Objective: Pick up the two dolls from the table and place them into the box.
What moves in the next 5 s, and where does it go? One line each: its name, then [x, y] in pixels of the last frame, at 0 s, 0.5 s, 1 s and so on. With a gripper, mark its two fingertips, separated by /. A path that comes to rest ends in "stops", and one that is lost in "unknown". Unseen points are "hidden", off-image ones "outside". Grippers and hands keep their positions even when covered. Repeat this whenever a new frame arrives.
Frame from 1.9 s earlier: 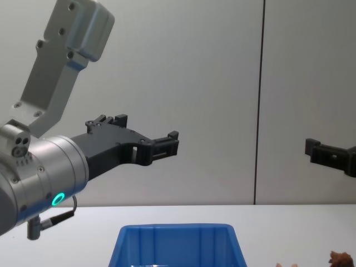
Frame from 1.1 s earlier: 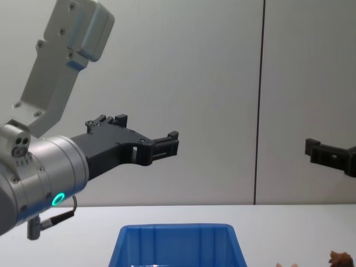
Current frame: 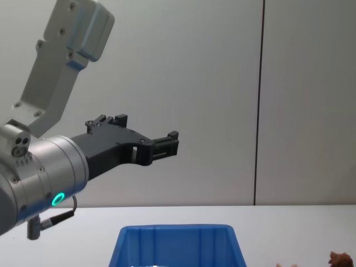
brown toy lion: [342, 261] [342, 261] [342, 261] [342, 261] [341, 261] [341, 260] [338, 251] [317, 221] [296, 191] [249, 188] [190, 237]
right gripper: outside outside outside outside outside outside outside outside [274, 187]/[295, 179] [237, 198]/[257, 190] [183, 214]/[215, 204]

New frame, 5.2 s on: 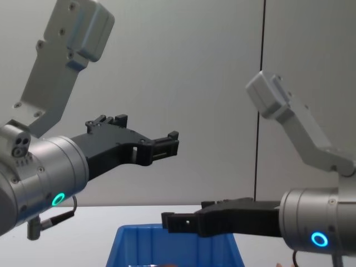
pink toy pig: [287, 266] [287, 266] [287, 266] [287, 266] [287, 266] [287, 266] [287, 266] [287, 266] [287, 266] [279, 264] [291, 243]
right gripper: [165, 221]/[205, 209] [200, 180]/[244, 172] [269, 202]/[300, 192] [338, 224]/[355, 211] [328, 257]/[355, 244] outside outside outside outside outside [285, 251]/[306, 245]

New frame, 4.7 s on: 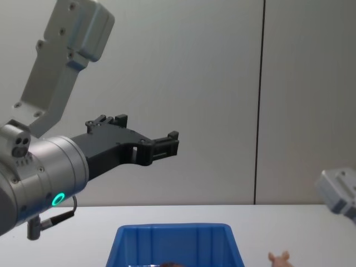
pink toy pig: [281, 263] [298, 230] [270, 184] [224, 179] hidden hidden hidden hidden hidden hidden hidden
left gripper: [175, 141]/[123, 123] [175, 141]/[123, 123] [175, 141]/[123, 123] [175, 141]/[123, 123] [175, 141]/[123, 123] [175, 141]/[123, 123] [174, 142]/[123, 123] [168, 146]/[117, 128] [127, 178]/[74, 163] [87, 240]/[32, 227] outside
right gripper: outside [285, 251]/[306, 245] [256, 205]/[277, 199] [209, 201]/[230, 195] [161, 212]/[199, 204] [169, 198]/[211, 191] [211, 174]/[253, 170] [280, 155]/[322, 153] outside outside outside

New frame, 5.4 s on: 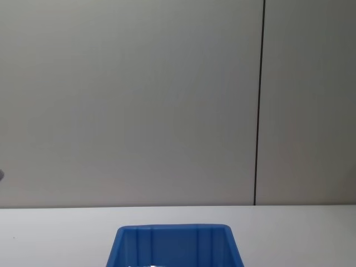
blue toy duck: hidden hidden hidden hidden hidden [52, 243] [69, 200] [102, 168] [140, 164] [172, 167] hidden
left gripper: outside outside outside outside outside outside [80, 205]/[63, 202] [111, 172]/[97, 170] [148, 167]/[136, 167] [182, 167]/[171, 169] [186, 162]/[168, 166]

